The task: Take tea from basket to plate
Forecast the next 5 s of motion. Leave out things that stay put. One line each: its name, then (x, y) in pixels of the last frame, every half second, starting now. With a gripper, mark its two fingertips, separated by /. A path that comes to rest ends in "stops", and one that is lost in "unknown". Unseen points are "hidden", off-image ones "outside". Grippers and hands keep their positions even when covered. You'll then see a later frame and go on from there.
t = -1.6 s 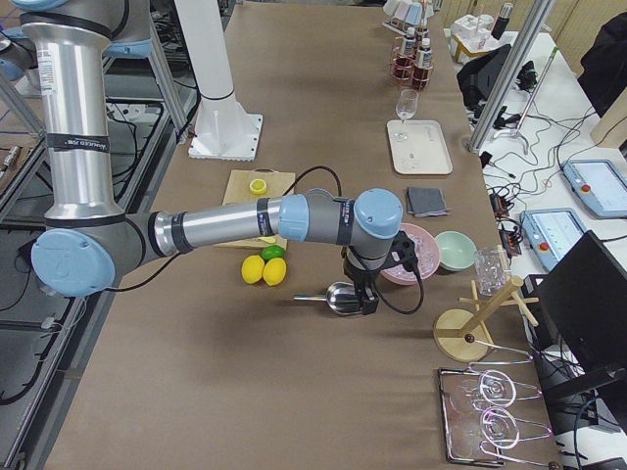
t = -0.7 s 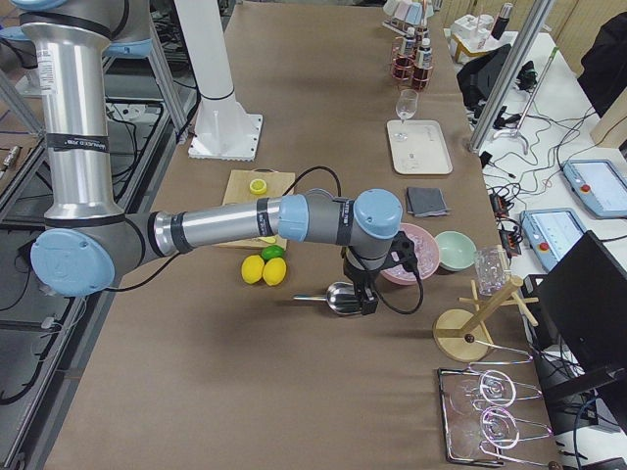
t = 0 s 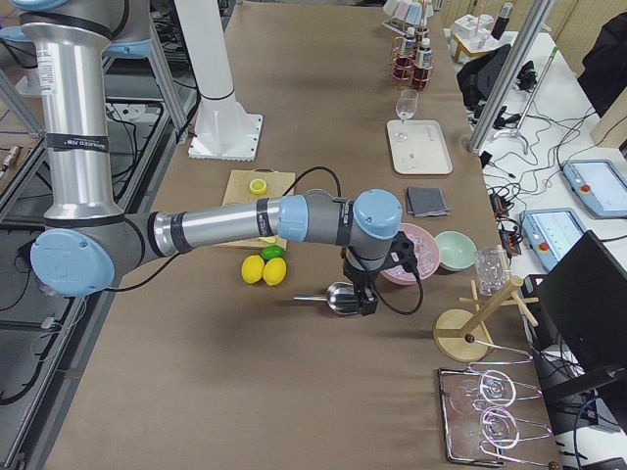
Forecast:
copper wire basket: (410, 61) (410, 61) (410, 61) (410, 61) (410, 61) (410, 60) (410, 57) (410, 53) (415, 50) (409, 57) (394, 66)
tea bottle with white cap: (422, 65) (422, 65) (422, 65) (422, 65) (422, 65) (422, 64) (423, 62) (423, 59) (428, 56) (424, 63) (410, 73)
tea bottle with white cap: (405, 55) (405, 55) (405, 55) (405, 55) (405, 55) (405, 54) (404, 51) (404, 47) (408, 44) (401, 52) (385, 60)
tea bottle with white cap: (419, 47) (419, 47) (419, 47) (419, 47) (419, 47) (419, 47) (419, 43) (418, 40) (424, 37) (419, 42) (404, 50)
robot's left gripper: outside (437, 9)/(419, 9) (432, 11)/(412, 11) (426, 11)/(408, 10) (427, 10)/(409, 10) (429, 11)/(412, 11) (426, 12)/(416, 12) (427, 6)/(422, 6) (430, 1)/(425, 1) (429, 1)/(424, 2) (410, 14)/(404, 15)

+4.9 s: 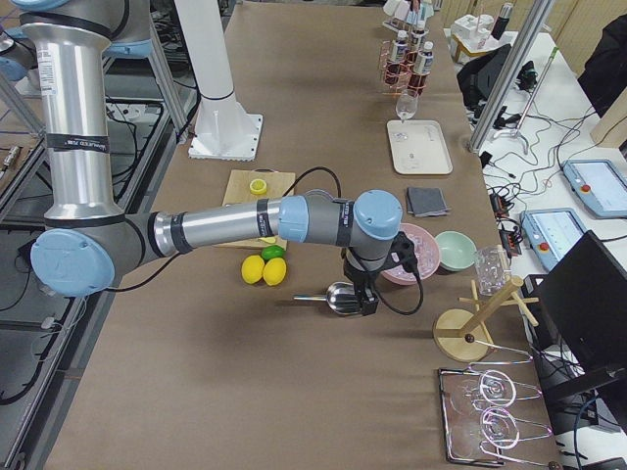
copper wire basket: (404, 64) (367, 72) (354, 82) (343, 93) (343, 107) (337, 111) (331, 115) (326, 118) stops
tea bottle with white cap: (420, 70) (382, 82) (370, 92) (360, 102) (359, 114) (352, 119) (345, 123) (340, 127) stops
tea bottle with white cap: (395, 59) (359, 65) (345, 76) (333, 87) (332, 101) (326, 105) (319, 107) (315, 110) (315, 112) stops
tea bottle with white cap: (413, 47) (377, 57) (363, 66) (351, 76) (352, 87) (347, 92) (341, 95) (337, 98) (337, 101) stops
robot's left gripper: (417, 11)/(412, 12) (388, 22)/(382, 23) (369, 33)/(364, 35) (360, 41)/(354, 42) (350, 51)/(344, 52) (341, 60)/(335, 61) (340, 62)/(334, 63) (338, 65)/(332, 66) (336, 69)/(330, 70) stops
robot's right gripper: (348, 275)/(361, 309) (348, 275)/(360, 309) (346, 274)/(359, 307) (345, 273)/(358, 306) (345, 273)/(358, 306) (349, 269)/(363, 302) (368, 239)/(381, 270) (373, 203)/(381, 231) (371, 184)/(376, 211) (370, 168)/(372, 194) (369, 146)/(370, 171)

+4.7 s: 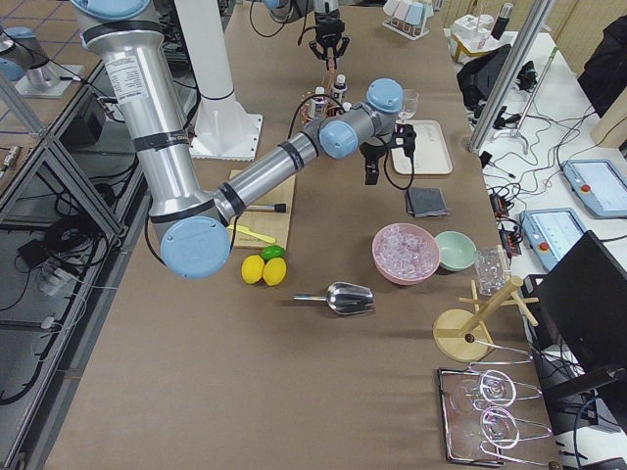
robot's right gripper: (367, 160)/(369, 185) (373, 136)/(373, 160) (371, 116)/(371, 140) (366, 110)/(364, 132) (366, 100)/(361, 121) (365, 103)/(356, 120) (367, 104)/(354, 118) (365, 105)/(351, 117) (361, 101)/(347, 111) (354, 102)/(340, 112) (348, 104)/(340, 109)

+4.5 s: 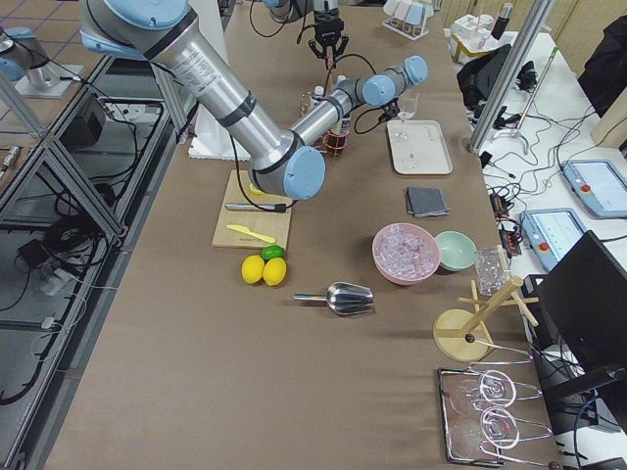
tea bottle with white cap: (339, 131) (339, 131) (339, 131) (339, 130) (340, 124) (343, 117) (346, 110) (352, 108) (367, 120) (381, 131) (396, 137)
robot's right gripper: (355, 102)/(341, 112) (348, 104)/(340, 109) (346, 105)/(340, 109) (344, 105)/(338, 108) (342, 99)/(336, 103) (339, 90)/(333, 94) (348, 82)/(341, 85) (359, 70)/(352, 73) (370, 80)/(362, 84) (386, 100)/(378, 104) (401, 108)/(393, 112)

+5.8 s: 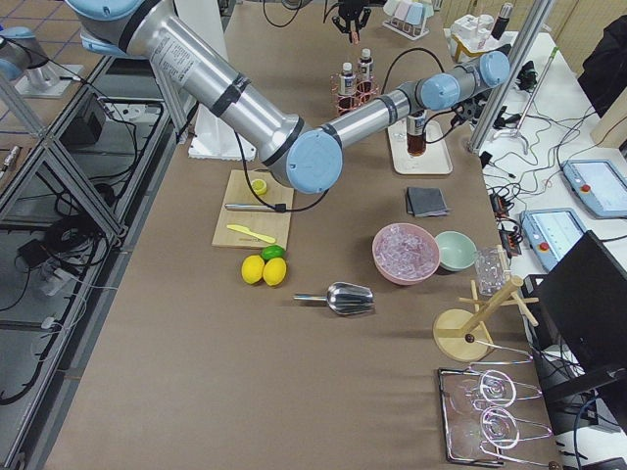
copper wire basket: (355, 95) (359, 71) (364, 47) (371, 35) (380, 32) (389, 30) (395, 30) (394, 30) (393, 31) (391, 33) (389, 35)
tea bottle with white cap: (416, 129) (421, 122) (426, 116) (431, 113) (436, 113) (440, 114) (444, 116) (447, 118) (450, 118) (452, 118) (455, 117)
tea bottle with white cap: (346, 91) (351, 67) (356, 42) (363, 30) (372, 27) (381, 26) (387, 28) (386, 28) (384, 29) (383, 31) (381, 33)
tea bottle with white cap: (364, 76) (368, 54) (373, 32) (379, 21) (388, 20) (397, 20) (403, 23) (402, 23) (400, 23) stops
robot's left gripper: (357, 43)/(352, 45) (362, 17)/(357, 19) outside outside outside outside outside outside stops
robot's right gripper: (416, 102)/(409, 108) (418, 97)/(413, 105) (421, 95)/(418, 104) (424, 96)/(422, 105) (430, 98)/(428, 108) (434, 101)/(434, 110) (440, 103)/(440, 112) (444, 105)/(444, 114) (448, 106)/(450, 114) (453, 103)/(455, 112) (457, 100)/(459, 109)

